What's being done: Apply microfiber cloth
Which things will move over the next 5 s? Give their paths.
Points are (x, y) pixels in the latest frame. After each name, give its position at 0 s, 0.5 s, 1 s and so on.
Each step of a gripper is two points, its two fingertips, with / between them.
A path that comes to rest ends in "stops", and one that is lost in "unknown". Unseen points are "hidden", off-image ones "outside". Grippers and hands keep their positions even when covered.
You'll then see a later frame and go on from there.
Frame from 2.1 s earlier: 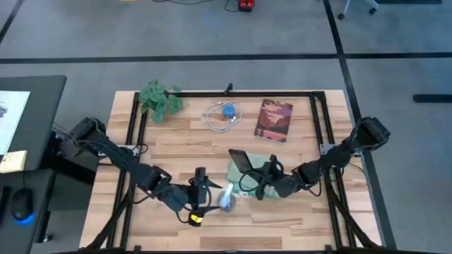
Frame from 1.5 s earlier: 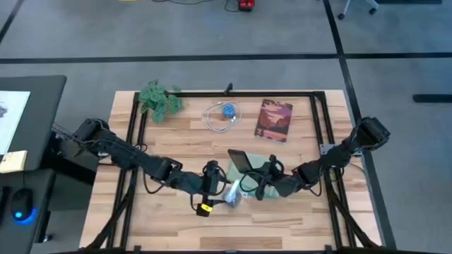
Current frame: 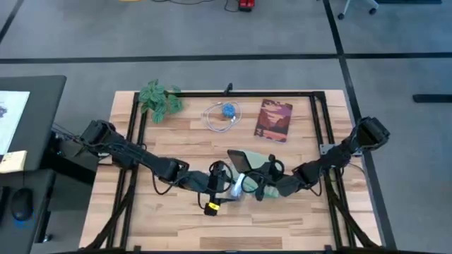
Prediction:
clear spray bottle: (237, 190) (238, 192) (239, 192) (239, 192) (240, 191) (240, 190) (236, 191) (228, 193) (226, 194) (226, 192) (229, 187)
left gripper: (236, 183)/(236, 200) (234, 191)/(234, 198) (235, 191)/(234, 198) (237, 187)/(236, 200) (239, 184)/(239, 199) (240, 184)/(240, 198) (235, 184)/(234, 197) (227, 185)/(227, 200) (226, 182)/(230, 204) (225, 178)/(226, 200) (227, 173)/(226, 195)

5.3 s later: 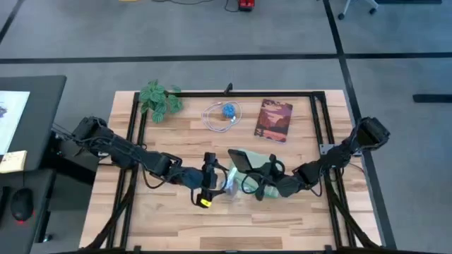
clear spray bottle: (231, 184) (232, 184) (233, 183) (233, 182) (230, 179) (226, 181) (223, 191) (224, 194) stops
left gripper: (229, 170)/(226, 191) (232, 171)/(230, 192) (235, 171)/(234, 193) (236, 171)/(237, 193) (231, 169)/(233, 186) (226, 172)/(230, 184) (223, 182)/(227, 196) (224, 184)/(226, 201) (223, 186)/(222, 203) (220, 187)/(216, 203) (217, 188)/(212, 203)

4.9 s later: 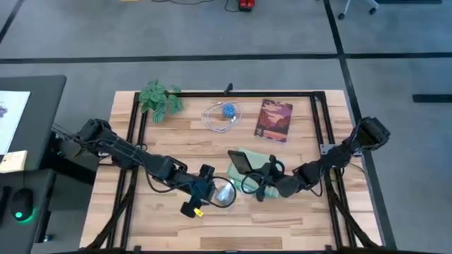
left gripper: (218, 188)/(212, 203) (217, 189)/(212, 204) (216, 190)/(212, 206) (217, 187)/(215, 204) (220, 182)/(218, 200) (223, 177)/(221, 196) (222, 181)/(219, 202) (230, 183)/(226, 205) (231, 181)/(227, 202) (231, 181)/(227, 202) (231, 185)/(227, 200)

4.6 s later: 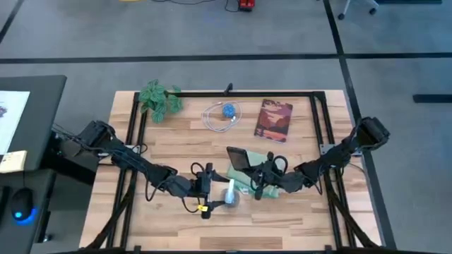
left gripper: (231, 181)/(227, 202) (231, 186)/(227, 199) (230, 187)/(227, 199) (226, 190)/(223, 203) (229, 179)/(227, 200) (231, 177)/(229, 198) (233, 175)/(231, 198) (233, 174)/(231, 198) (234, 171)/(233, 195) (234, 174)/(235, 198) (234, 176)/(233, 197)

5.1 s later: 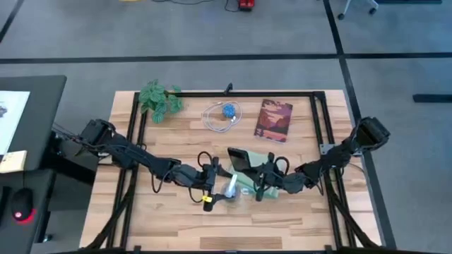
clear spray bottle: (231, 190) (231, 190) (229, 190) (229, 190) (229, 190) (229, 190) (229, 190) (229, 190) (222, 184) (204, 169) (182, 150)
black smartphone: (239, 159) (241, 159) (256, 154) (256, 157) (255, 160) (255, 164) (257, 164) (256, 163) (252, 164) stops
left gripper: (234, 176)/(232, 197) (234, 179)/(232, 196) (222, 175)/(220, 193) (220, 169)/(220, 186) (218, 162)/(220, 178) (216, 156)/(220, 171) (210, 166)/(214, 180) (209, 182)/(213, 196) (215, 178)/(219, 194) (200, 162)/(204, 175) (181, 144)/(187, 152)
right gripper: (244, 168)/(243, 171) (246, 168)/(244, 171) (260, 163)/(258, 167) (260, 163)/(258, 167) (260, 163)/(258, 167) (260, 163)/(257, 168) (261, 163)/(258, 168) (261, 163)/(258, 168) stops

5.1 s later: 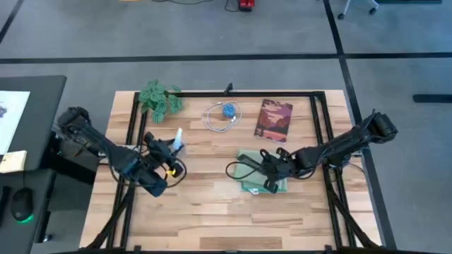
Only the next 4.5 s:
left gripper: (176, 140)/(183, 146) (166, 135)/(178, 141) (165, 125)/(177, 141) (195, 151)/(205, 169) (225, 176)/(234, 197) (237, 162)/(239, 179) (242, 164)/(243, 177) (246, 166)/(246, 173) (244, 169)/(244, 174) (245, 170)/(245, 174)

